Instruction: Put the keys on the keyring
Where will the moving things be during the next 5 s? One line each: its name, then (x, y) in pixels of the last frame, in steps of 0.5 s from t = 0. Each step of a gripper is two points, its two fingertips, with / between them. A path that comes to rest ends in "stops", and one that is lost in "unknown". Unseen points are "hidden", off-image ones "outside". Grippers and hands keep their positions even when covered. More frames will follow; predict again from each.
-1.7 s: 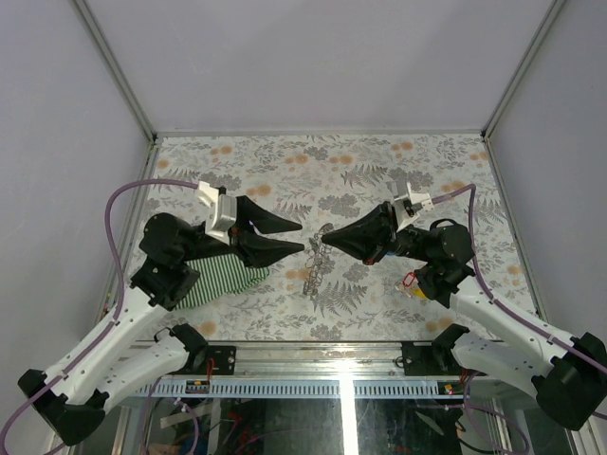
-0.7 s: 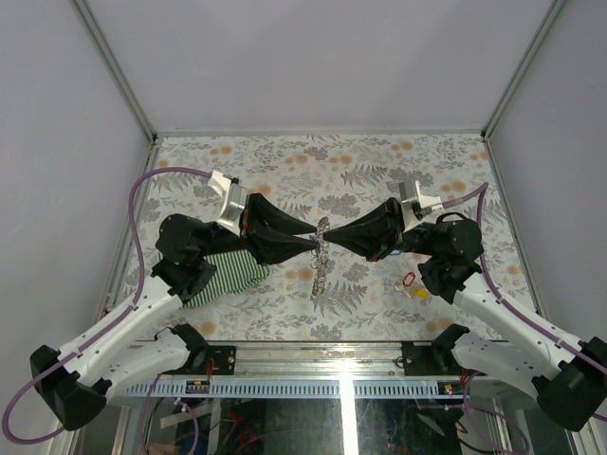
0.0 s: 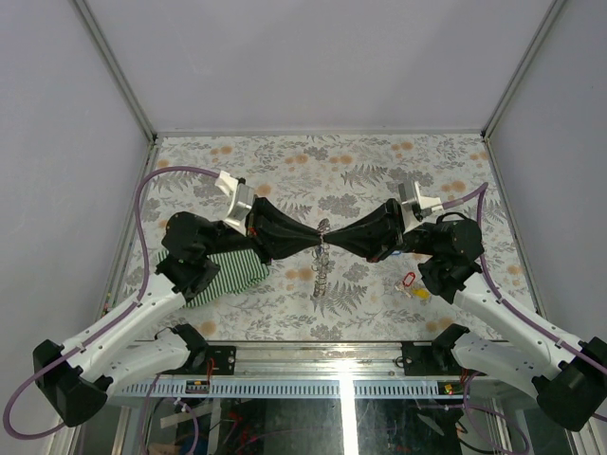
large metal keyring with clips: (322, 258) (317, 258) (312, 258) (311, 264) (309, 266) stops
key with blue tag: (320, 251) (314, 253) (308, 254) (304, 260) stops
robot's left gripper: (322, 233)/(322, 237) (322, 234)/(322, 234) (313, 239)/(313, 239) (307, 248)/(308, 249) (307, 247)/(307, 247) (305, 250)/(305, 250) stops
robot's right gripper: (325, 236)/(325, 236) (325, 236)/(325, 234) (333, 238)/(335, 226) (337, 249)/(349, 227) (325, 251)/(330, 233) (318, 251)/(318, 233) (313, 247)/(312, 236) (308, 253)/(307, 246) stops

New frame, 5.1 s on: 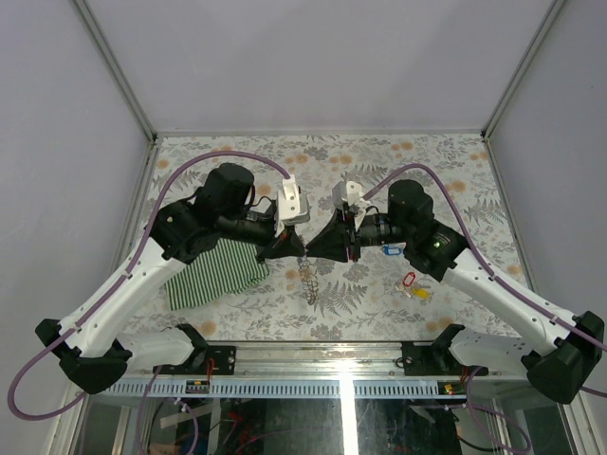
large metal keyring with clips: (307, 269) (307, 270) (307, 270) (307, 270) (307, 269) (306, 268) (304, 265) (306, 265) (309, 265) (310, 259) (308, 255)
key with blue tag: (301, 263) (301, 263) (300, 262) (300, 262) (300, 262) (300, 261) (303, 257) (304, 256) (305, 255) (305, 252) (305, 248)
robot's right gripper: (307, 253)/(307, 248) (308, 254)/(308, 247) (306, 252)/(306, 246) (306, 252)/(306, 246) (306, 251)/(306, 248) (306, 249)/(306, 249) (306, 243)/(306, 243) (308, 243)/(308, 243) (309, 243)/(309, 243) (309, 235)/(309, 235) (309, 230)/(309, 230)

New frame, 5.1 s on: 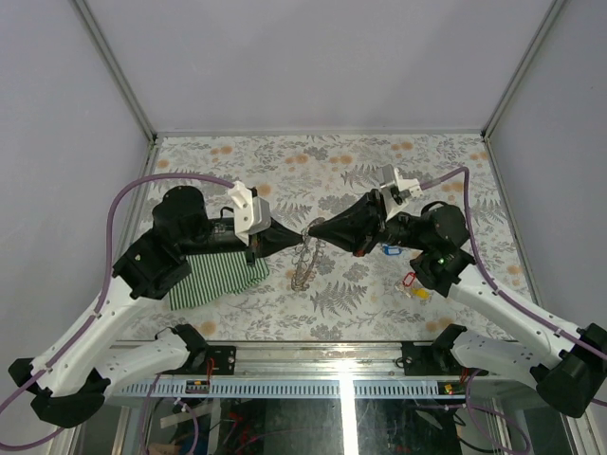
large metal keyring with clips: (307, 254) (312, 261) (312, 261) (316, 262) (316, 261) (317, 257) (304, 253) (301, 266) stops
key with blue tag: (305, 247) (310, 253) (311, 253) (313, 253) (314, 253) (309, 250) (295, 248) (294, 259) stops
robot's left gripper: (304, 240)/(304, 240) (293, 232)/(295, 243) (305, 231)/(306, 243) (311, 235)/(312, 245) (314, 240)/(314, 240) (313, 237)/(313, 237) (301, 237)/(301, 237) (298, 249)/(298, 250) (296, 253)/(296, 253) stops
robot's right gripper: (310, 229)/(310, 229) (316, 235)/(316, 235) (316, 237)/(316, 237) (317, 236)/(317, 236) (316, 236)/(316, 236) (321, 242)/(322, 228) (320, 243)/(322, 226) (309, 253)/(310, 237) (302, 254)/(302, 243) (299, 254)/(299, 250) (298, 253)/(298, 253)

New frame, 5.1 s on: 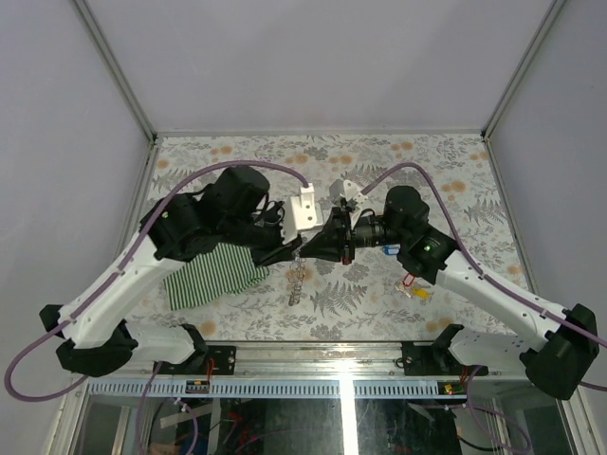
large metal keyring with clips: (299, 270) (307, 271) (313, 271) (309, 272) (311, 272) (316, 271) (318, 270) (319, 267) (320, 261) (325, 261) (329, 264)
key with blue tag: (297, 258) (302, 255) (306, 252) (306, 253) (309, 255) (310, 255) (312, 256) (315, 257) (316, 255) (320, 257) (324, 257)
robot's left gripper: (293, 248)/(295, 256) (290, 244)/(293, 259) (303, 246)/(305, 259) (307, 250)/(307, 260) (308, 254)/(308, 256) (308, 254)/(308, 254) (308, 252)/(308, 252) (310, 249)/(310, 249) (313, 246)/(314, 247) (310, 243)/(310, 251) (318, 235)/(320, 249)
robot's right gripper: (300, 253)/(300, 253) (308, 250)/(308, 250) (312, 251)/(312, 251) (312, 251)/(312, 251) (312, 251)/(312, 251) (314, 252)/(314, 252) (318, 249)/(318, 249) (319, 242)/(319, 242) (319, 234)/(319, 234) (327, 232)/(327, 232) (325, 238)/(325, 238)

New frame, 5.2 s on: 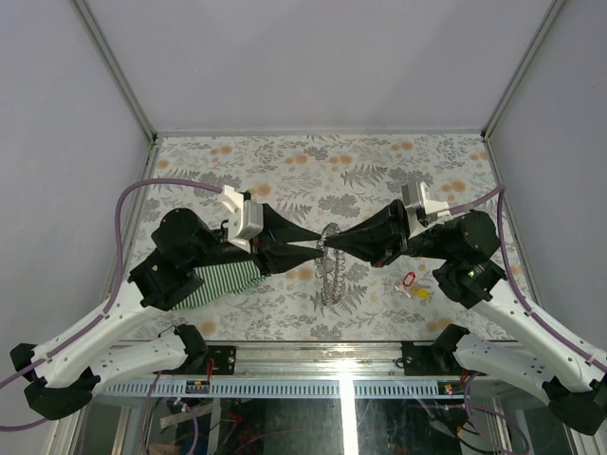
large metal keyring with clips: (331, 264) (318, 263) (320, 261) (314, 263) (309, 268) (307, 268) (307, 270) (310, 273) (315, 267) (316, 263) (320, 259)
key with blue tag: (325, 257) (320, 254) (316, 253) (305, 255) (302, 260) (302, 263) (302, 263) (306, 260) (311, 258) (313, 256) (313, 251)
robot's left gripper: (323, 239)/(325, 250) (325, 243)/(325, 244) (324, 242)/(324, 243) (314, 244)/(314, 244) (307, 252)/(307, 252) (307, 253)/(307, 253) (307, 249)/(307, 254) (298, 239)/(301, 257) (308, 241)/(309, 254) (311, 244)/(312, 251) (314, 244)/(314, 255)
robot's right gripper: (325, 239)/(325, 239) (325, 239)/(325, 239) (332, 244)/(333, 230) (327, 248)/(328, 232) (315, 254)/(315, 241) (309, 255)/(309, 248) (308, 252)/(308, 252) (313, 251)/(313, 251) (317, 247)/(317, 247) (318, 243)/(318, 243) (318, 236)/(318, 236)

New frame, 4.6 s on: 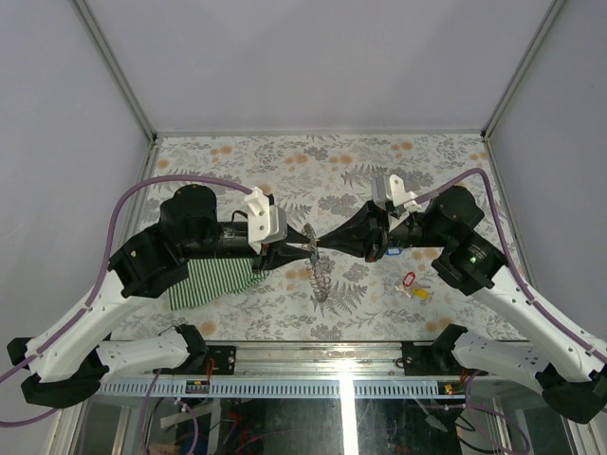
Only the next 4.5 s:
large metal keyring with clips: (317, 263) (320, 259) (320, 258) (319, 255) (318, 252) (319, 251) (321, 247) (321, 245) (321, 240) (326, 237)
key with blue tag: (313, 255) (315, 251) (318, 249) (318, 247) (317, 244) (317, 242) (320, 239) (318, 234) (319, 231) (323, 228)
robot's left gripper: (312, 244)/(313, 254) (314, 245)/(315, 253) (314, 242)/(314, 242) (315, 240)/(315, 240) (314, 237)/(314, 237) (313, 236)/(313, 236) (316, 235)/(316, 235) (316, 228)/(316, 228) (319, 223)/(319, 223) (325, 221)/(325, 221)
robot's right gripper: (317, 241)/(317, 241) (318, 236)/(318, 236) (319, 236)/(319, 236) (318, 235)/(318, 235) (319, 228)/(319, 228) (320, 225)/(320, 225) (320, 223)/(320, 223) (322, 216)/(322, 216) (323, 210)/(323, 210) (325, 206)/(325, 206)

